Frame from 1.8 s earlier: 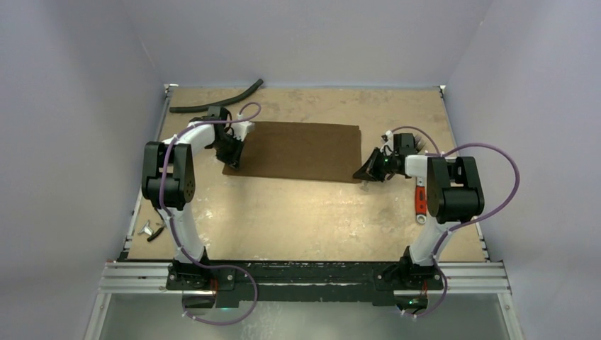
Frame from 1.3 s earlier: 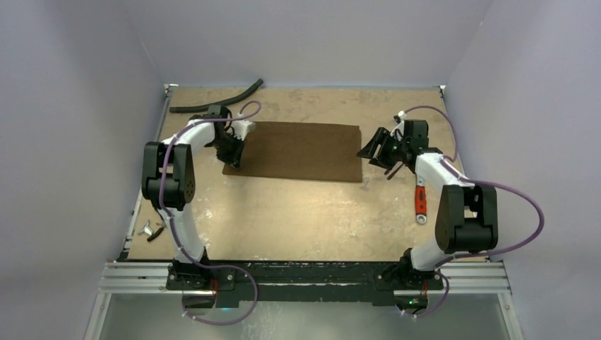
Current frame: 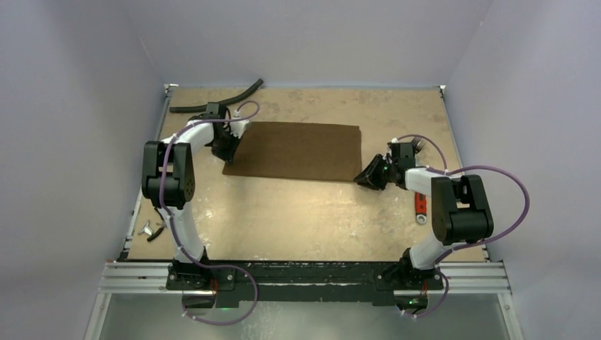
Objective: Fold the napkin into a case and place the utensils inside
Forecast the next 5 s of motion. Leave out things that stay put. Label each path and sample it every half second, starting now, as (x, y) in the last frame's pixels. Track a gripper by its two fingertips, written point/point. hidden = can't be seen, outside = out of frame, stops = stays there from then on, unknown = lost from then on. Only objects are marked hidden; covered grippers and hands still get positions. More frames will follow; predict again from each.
brown cloth napkin: (295, 151) (303, 154) (305, 154) (296, 154) (283, 155) (275, 155) (272, 155) stops
left gripper: (228, 162)/(231, 162) (238, 172)/(241, 172) (236, 158)/(239, 158) (229, 166)/(232, 165) (229, 166)/(232, 165) (233, 166)/(236, 165) (235, 166)/(238, 165) (235, 165)/(238, 164) (233, 162)/(236, 161) (231, 157)/(234, 155) (228, 152)/(231, 150)
right gripper: (354, 179)/(359, 184) (366, 177)/(368, 179) (369, 167)/(371, 170) (341, 155)/(343, 158) (298, 151)/(301, 154) (267, 149)/(269, 152) (251, 156)/(253, 159) (245, 166)/(247, 169) (253, 158)/(257, 161) (268, 136)/(275, 138) (283, 113)/(294, 116)

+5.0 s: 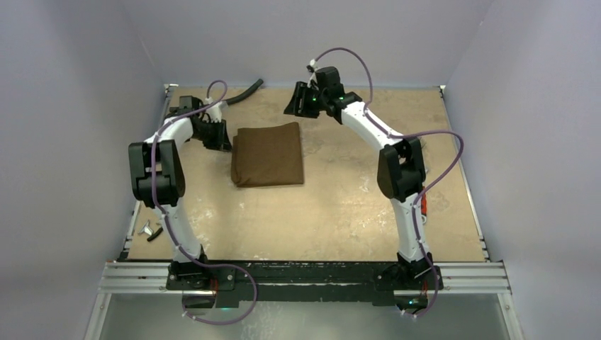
brown cloth napkin: (269, 156) (271, 156) (272, 155) (277, 157) stops
left gripper: (228, 151)/(231, 149) (238, 153)/(241, 151) (245, 137)/(249, 136) (250, 154)/(254, 153) (255, 171)/(259, 170) (257, 169)/(261, 168) (237, 158)/(240, 157) (231, 159)/(234, 158) (251, 156)/(255, 155) (249, 163)/(254, 159) (262, 149)/(268, 136)
right gripper: (285, 112)/(295, 115) (294, 134)/(297, 136) (303, 131)/(306, 133) (308, 140)/(311, 143) (312, 149)/(315, 152) (307, 149)/(311, 152) (300, 162)/(303, 165) (300, 162)/(302, 165) (300, 156)/(304, 160) (305, 146)/(308, 149) (304, 149)/(307, 152)

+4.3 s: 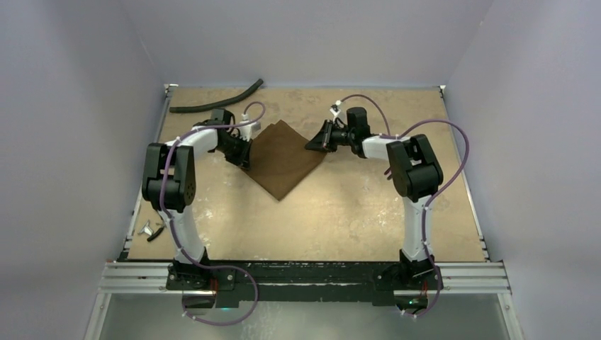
left gripper: (245, 168)/(249, 166) (257, 154)/(263, 144) (270, 139)/(278, 122) (281, 126)/(289, 101) (280, 126)/(287, 107) (278, 127)/(284, 121) (277, 124)/(280, 122) (275, 124)/(279, 122) (276, 126)/(280, 124) (276, 128)/(280, 126) (274, 136)/(280, 133)
right gripper: (305, 146)/(308, 148) (305, 148)/(307, 151) (304, 150)/(307, 153) (304, 153)/(307, 156) (302, 158)/(305, 161) (302, 161)/(305, 164) (302, 164)/(305, 168) (302, 164)/(304, 168) (298, 163)/(301, 166) (292, 144)/(297, 149) (288, 142)/(294, 148)

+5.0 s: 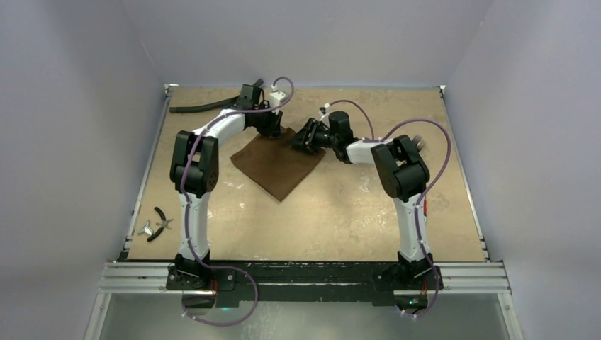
left gripper: (274, 136)/(280, 133) (268, 140)/(273, 137) (271, 135)/(277, 132) (275, 129)/(280, 126) (276, 127)/(281, 124) (275, 126)/(280, 123) (275, 127)/(279, 124) (274, 133)/(278, 130) (273, 140)/(278, 137) (272, 147)/(279, 143) (271, 154)/(280, 150)

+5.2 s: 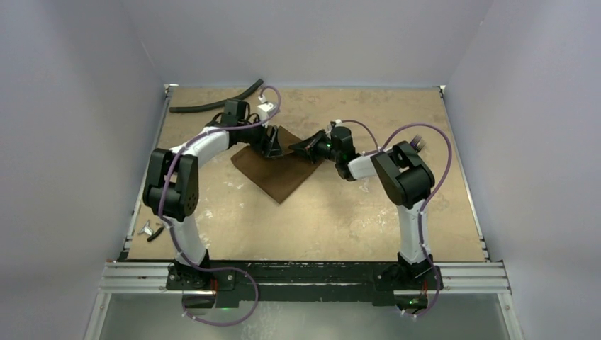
left gripper: (270, 157)/(281, 153) (260, 159)/(269, 156) (250, 162)/(258, 158) (240, 164)/(246, 161) (238, 165)/(245, 161) (237, 165)/(243, 162) (236, 166)/(242, 163) (236, 167)/(242, 164) (236, 167)/(242, 164) (237, 164)/(243, 160) (239, 160)/(246, 157)
right gripper: (288, 147)/(291, 149) (287, 157)/(291, 160) (286, 167)/(292, 171) (285, 177)/(292, 182) (287, 184)/(295, 189) (289, 191)/(297, 195) (297, 184)/(304, 188) (309, 168)/(314, 171) (316, 155)/(319, 158) (313, 150)/(317, 153) (307, 148)/(311, 151)

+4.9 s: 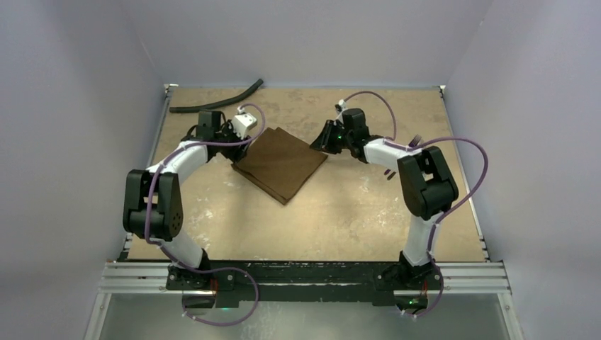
left gripper: (238, 161)/(244, 157) (247, 163)/(255, 159) (250, 171)/(257, 168) (242, 172)/(248, 169) (231, 170)/(237, 167) (224, 167)/(231, 164) (224, 161)/(234, 156) (220, 146)/(231, 141) (220, 143)/(232, 137) (225, 156)/(235, 151) (228, 161)/(238, 156)
right gripper: (311, 146)/(316, 149) (287, 161)/(291, 164) (288, 169)/(291, 172) (288, 169)/(291, 172) (288, 169)/(291, 172) (283, 170)/(288, 173) (268, 173)/(278, 176) (263, 170)/(272, 191) (266, 176)/(274, 197) (269, 186)/(278, 207) (271, 188)/(281, 209)

